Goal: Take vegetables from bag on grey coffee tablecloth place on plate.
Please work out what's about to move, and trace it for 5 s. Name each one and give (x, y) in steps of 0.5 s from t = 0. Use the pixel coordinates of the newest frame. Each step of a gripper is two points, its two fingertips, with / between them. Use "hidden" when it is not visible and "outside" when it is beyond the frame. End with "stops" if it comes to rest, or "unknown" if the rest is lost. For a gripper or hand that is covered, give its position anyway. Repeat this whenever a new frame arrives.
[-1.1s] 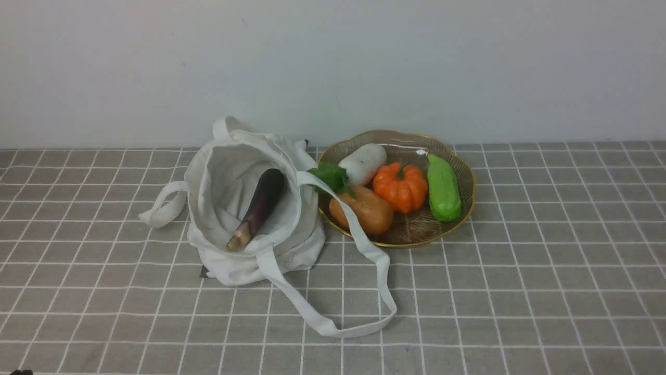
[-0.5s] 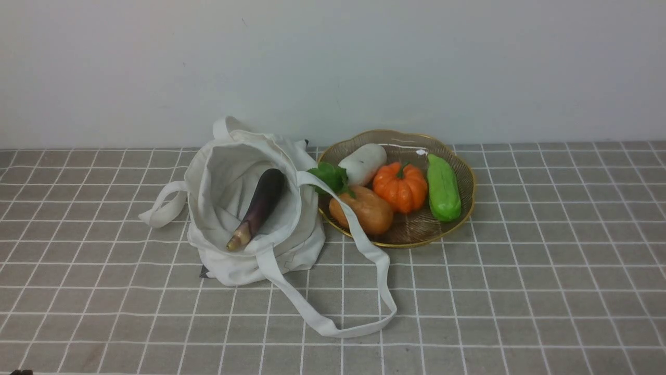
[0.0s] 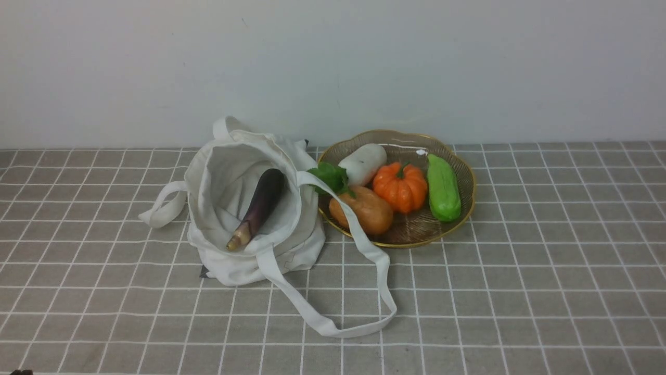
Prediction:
purple eggplant: (259, 206) (259, 206) (259, 206) (259, 206) (259, 206) (259, 206) (259, 206) (252, 201) (239, 191) (326, 185) (415, 178)
robot's left gripper: outside outside (65, 366)/(65, 366) (36, 316)/(36, 316) (159, 304)/(159, 304) (242, 237)/(242, 237) (267, 221)/(271, 222) (251, 215)/(279, 224) (238, 214)/(255, 220) (298, 196)/(318, 198) (431, 195)/(450, 197)

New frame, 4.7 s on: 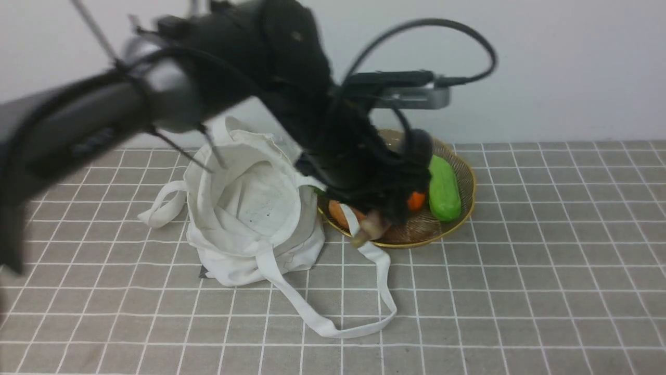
purple eggplant: (395, 184) (428, 174) (423, 187) stops
robot's left gripper: (389, 207)/(409, 210) (427, 191)/(444, 195) (410, 192)/(445, 201) (419, 131)/(454, 141) (410, 53)/(410, 53) (213, 283)/(213, 283) (178, 357)/(178, 357) outside (77, 372)/(77, 372) outside outside

